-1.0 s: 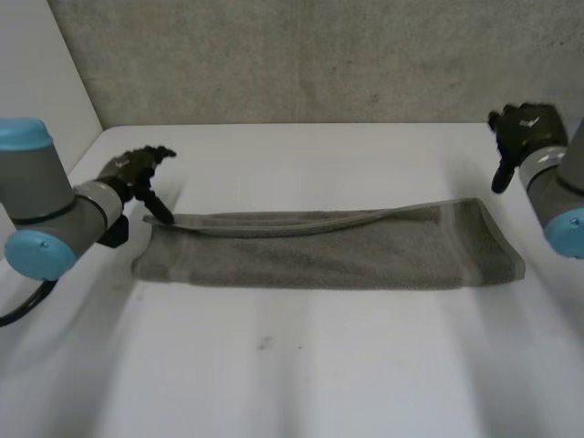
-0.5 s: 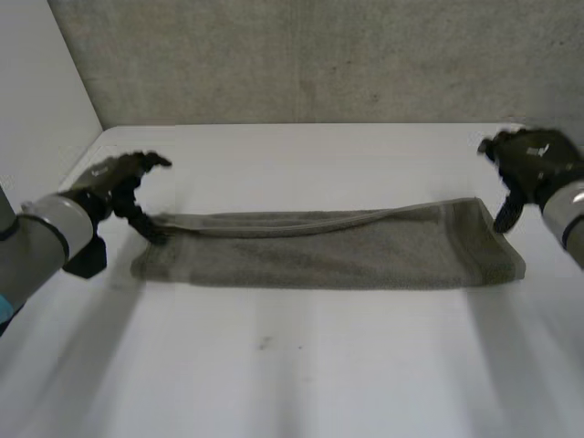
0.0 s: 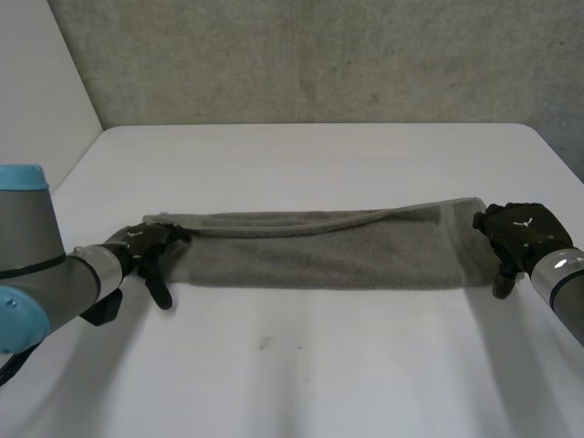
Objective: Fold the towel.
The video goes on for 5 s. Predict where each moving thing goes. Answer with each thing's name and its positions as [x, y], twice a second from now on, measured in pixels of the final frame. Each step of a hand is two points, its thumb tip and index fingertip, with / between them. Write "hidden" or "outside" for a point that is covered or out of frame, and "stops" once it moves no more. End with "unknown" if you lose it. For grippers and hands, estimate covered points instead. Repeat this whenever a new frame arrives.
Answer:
gray towel: [332, 248] [330, 246] [371, 253] [412, 259] [426, 264] [354, 261] [355, 261] [358, 261] [348, 262] [338, 264] [329, 265]
left hand: [166, 306]/[189, 238] [173, 275]/[190, 210] [171, 274]/[186, 203] [169, 273]/[181, 196] [168, 273]/[179, 191] [172, 277]/[185, 194] [186, 275]/[199, 189] [215, 253]/[227, 160] [245, 269]/[253, 182] [275, 286]/[279, 204] [298, 298]/[300, 222]
right hand: [499, 295]/[475, 223] [506, 300]/[484, 245] outside outside outside [296, 276]/[273, 255] [420, 271]/[390, 210] [454, 278]/[442, 240] [427, 283]/[412, 233] [400, 287]/[382, 226] [379, 290]/[358, 220]

